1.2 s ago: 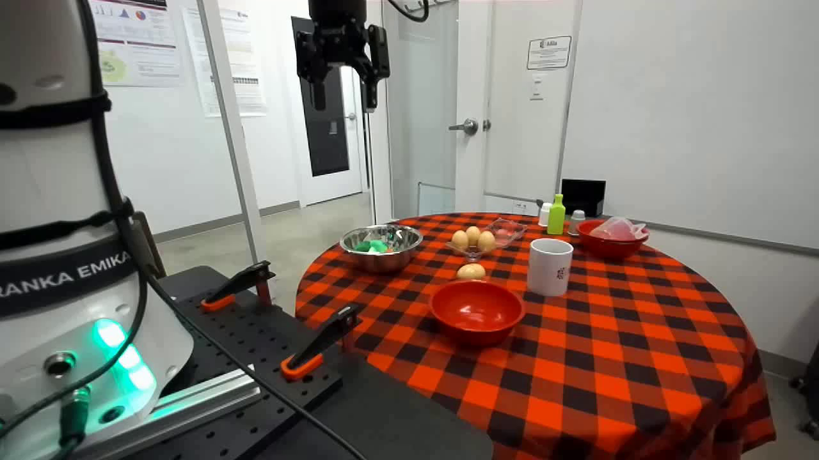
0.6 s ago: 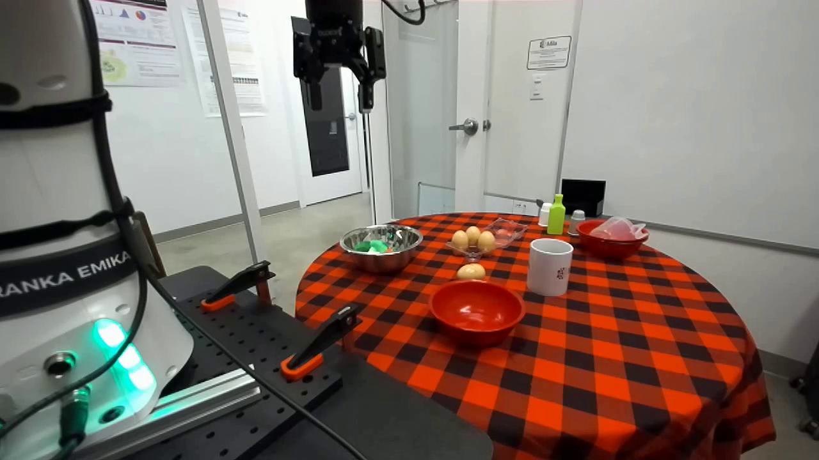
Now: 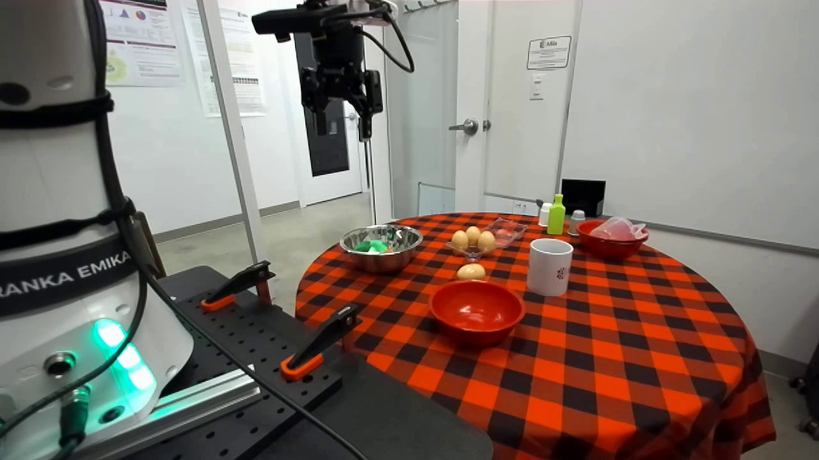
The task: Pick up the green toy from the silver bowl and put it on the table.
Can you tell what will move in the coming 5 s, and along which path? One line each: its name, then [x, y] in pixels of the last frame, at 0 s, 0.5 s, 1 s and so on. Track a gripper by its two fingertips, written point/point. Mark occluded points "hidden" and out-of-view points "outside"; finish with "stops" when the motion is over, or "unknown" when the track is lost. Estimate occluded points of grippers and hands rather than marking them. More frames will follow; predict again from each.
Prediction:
gripper: [365, 142]/[325, 136] [372, 167]/[337, 162] [377, 195]/[345, 190] [381, 212]/[351, 206] [388, 225]/[360, 218] [390, 235]/[364, 227] [392, 241]/[367, 232] [391, 244]/[369, 236] [391, 246]/[369, 238] [390, 250]/[369, 242] [389, 251]/[374, 245]

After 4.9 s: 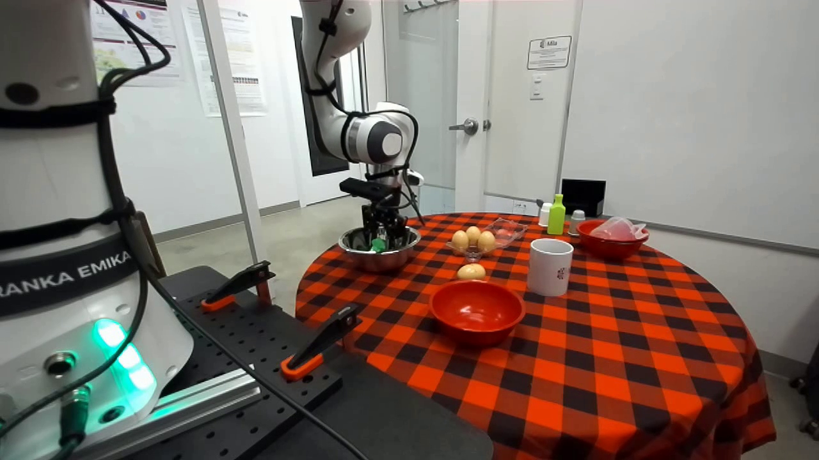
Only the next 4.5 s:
green toy: [376, 247] [378, 244] [379, 230] [387, 230] [396, 231] [405, 241] [407, 270] [404, 289] stops
gripper: [389, 251]/[374, 245] [389, 250]/[375, 244] [391, 230]/[376, 225] [400, 213]/[384, 209] [412, 220]/[397, 215] [419, 244]/[405, 237] [420, 276]/[407, 267] [415, 295]/[405, 283] [420, 297]/[405, 278] [416, 285]/[398, 267]

